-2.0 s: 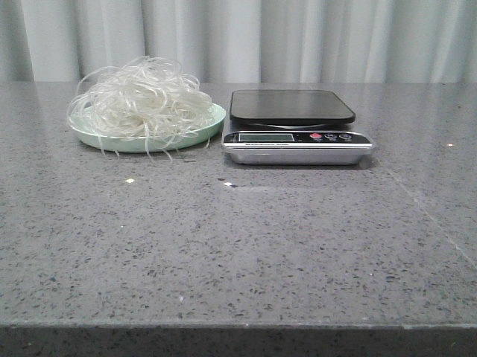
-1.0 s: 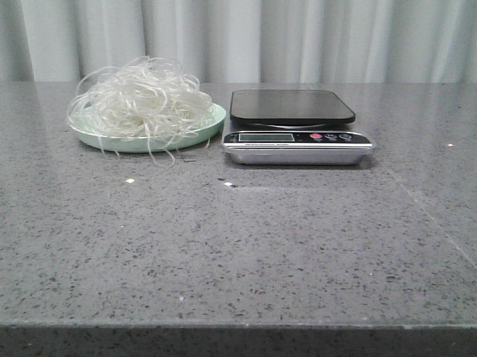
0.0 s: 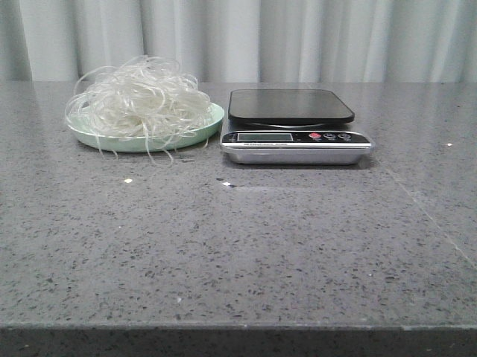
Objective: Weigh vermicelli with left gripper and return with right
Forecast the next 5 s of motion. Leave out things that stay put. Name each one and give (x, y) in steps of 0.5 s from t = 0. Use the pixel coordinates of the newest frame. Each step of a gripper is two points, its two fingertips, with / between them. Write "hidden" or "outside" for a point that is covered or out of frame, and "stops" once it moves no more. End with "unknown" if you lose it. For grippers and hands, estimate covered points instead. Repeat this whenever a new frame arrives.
white vermicelli bundle: (141, 103) (141, 103) (141, 103) (143, 104) (188, 63) (287, 59) (286, 76) stops
left gripper: outside outside (71, 20)/(139, 22) (110, 69)/(153, 74) (167, 31)/(202, 36) (268, 18)/(303, 22) outside outside outside outside outside

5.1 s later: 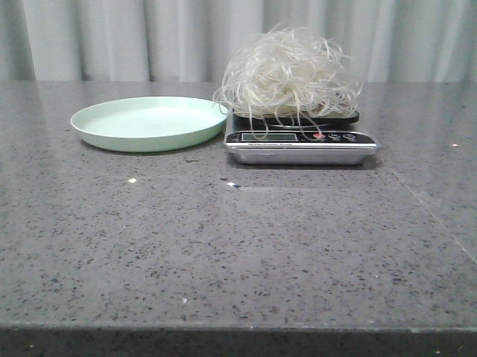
white vermicelli bundle: (286, 77) (286, 77) (286, 77) (286, 77) (282, 85) (193, 31) (145, 100) (141, 101) stops
right gripper: outside outside outside (256, 45)/(315, 39) (261, 89)/(287, 83) outside (134, 102)/(176, 94) outside outside outside outside

